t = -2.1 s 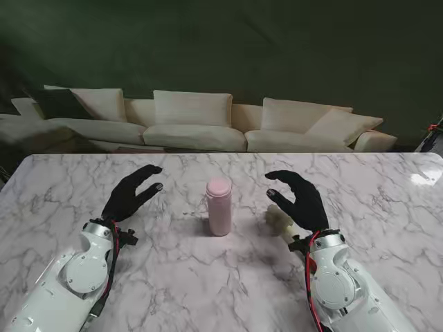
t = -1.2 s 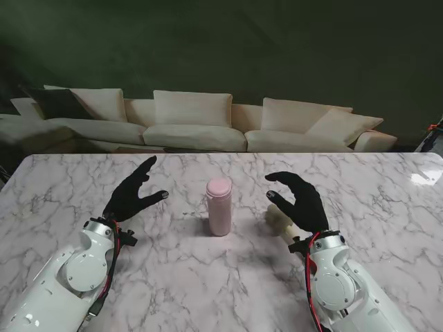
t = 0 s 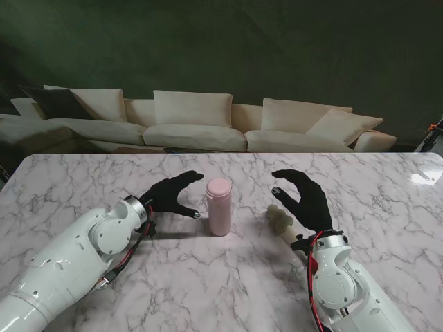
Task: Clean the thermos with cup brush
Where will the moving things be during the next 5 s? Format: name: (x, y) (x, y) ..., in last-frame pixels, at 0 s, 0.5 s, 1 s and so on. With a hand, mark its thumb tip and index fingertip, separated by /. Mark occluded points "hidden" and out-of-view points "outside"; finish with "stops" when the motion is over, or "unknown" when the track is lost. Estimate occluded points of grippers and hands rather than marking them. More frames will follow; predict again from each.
pink thermos body: (219, 213) (219, 213) (220, 213) (221, 211) (221, 206) (211, 201) (197, 203) (194, 211) (196, 217) stops
pink thermos lid: (219, 189) (219, 189) (219, 188) (224, 185) (229, 179) (227, 176) (223, 189) (226, 204) (229, 210) stops
left black-gloved robot hand: (198, 215)/(202, 176) (211, 219)/(213, 179) (220, 222)/(219, 184) (230, 217)/(224, 187) (232, 211)/(225, 184) (222, 211)/(219, 179) (209, 221)/(210, 184) (207, 231)/(210, 192) (209, 236)/(213, 197) stops
right black-gloved robot hand: (273, 190)/(273, 174) (271, 191)/(270, 174) (268, 191)/(268, 174) (267, 191)/(267, 173) (268, 191)/(268, 172) (270, 190)/(271, 171) (267, 193)/(271, 170) (252, 198)/(260, 180) (231, 203)/(243, 192) (217, 206)/(230, 193) (215, 213)/(221, 194)

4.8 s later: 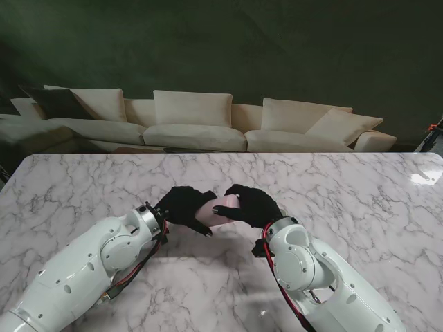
right black-gloved robot hand: (214, 210)/(226, 194) (214, 218)/(215, 193) (209, 219)/(212, 187) (218, 213)/(223, 178) (221, 216)/(228, 184) (222, 219)/(222, 190) (229, 207)/(236, 176) (232, 199)/(245, 169) (224, 207)/(234, 181) (220, 212)/(228, 189) (227, 206)/(238, 181)

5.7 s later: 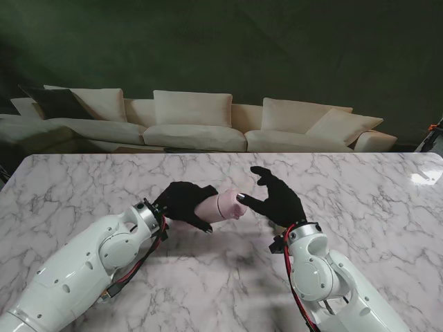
pink thermos lid: (233, 205) (233, 206) (231, 208) (230, 209) (231, 208) (236, 207) (239, 204) (272, 196) (302, 195) (324, 197) (325, 207)
right black-gloved robot hand: (238, 197)/(251, 169) (230, 205)/(239, 185) (222, 215)/(225, 192) (221, 224)/(215, 201) (224, 223)/(215, 203) (228, 221)/(220, 203) (231, 220)/(224, 199) (262, 208)/(254, 191) (293, 206)/(287, 192) (317, 207)/(311, 194) (317, 217)/(312, 205)

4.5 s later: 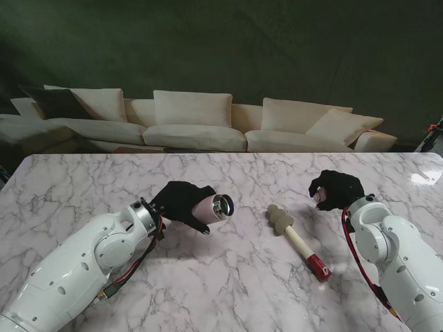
pink thermos lid: (324, 197) (325, 207) (326, 212) (327, 214) hidden hidden (327, 214) stops
right black-gloved robot hand: (317, 207)/(311, 194) (317, 217)/(312, 205) (312, 218)/(310, 202) (305, 212)/(308, 188) (291, 223)/(302, 192) (286, 238)/(301, 210) (282, 253)/(301, 228) (287, 252)/(299, 233) (292, 254)/(296, 237) (293, 252)/(295, 235) (297, 247)/(299, 230)

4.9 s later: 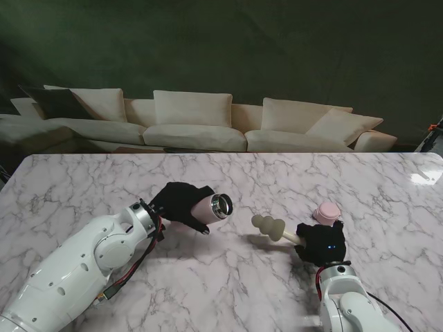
pink thermos body: (197, 212) (197, 214) (199, 216) (203, 214) (205, 213) stops
sponge cup brush with red handle end: (296, 240) (300, 235) (301, 220) (291, 212) (275, 207) (270, 207) (265, 207) (262, 207) (263, 204) (263, 204) (257, 204)
left black-gloved robot hand: (207, 232)/(213, 192) (207, 234)/(214, 194) (207, 237)/(215, 197) (210, 234)/(220, 195) (213, 233)/(223, 195) (214, 235)/(226, 196) stops
right black-gloved robot hand: (296, 248)/(298, 231) (300, 244)/(301, 226) (305, 232)/(305, 210) (296, 223)/(293, 202) (284, 217)/(278, 196) (277, 216)/(270, 195) (271, 216)/(264, 195) (266, 216)/(259, 196) (264, 213)/(256, 196) (262, 213)/(255, 196) (259, 213)/(250, 196)

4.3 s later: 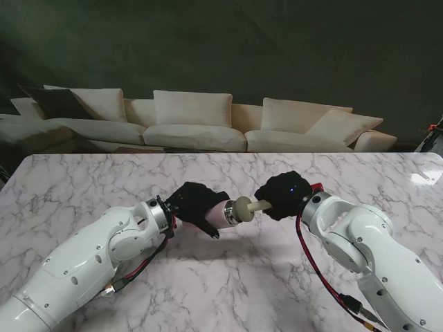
sponge cup brush with red handle end: (264, 204) (259, 204) (254, 204) (249, 204) (248, 206) stops
right black-gloved robot hand: (264, 212)/(257, 196) (260, 213)/(252, 196) (257, 213)/(247, 196) (253, 214)/(242, 195) (250, 218)/(238, 196) (249, 221)/(235, 195) (256, 219)/(238, 185) (273, 216)/(255, 186) (265, 214)/(251, 194) (262, 214)/(250, 196) (260, 214)/(249, 197)

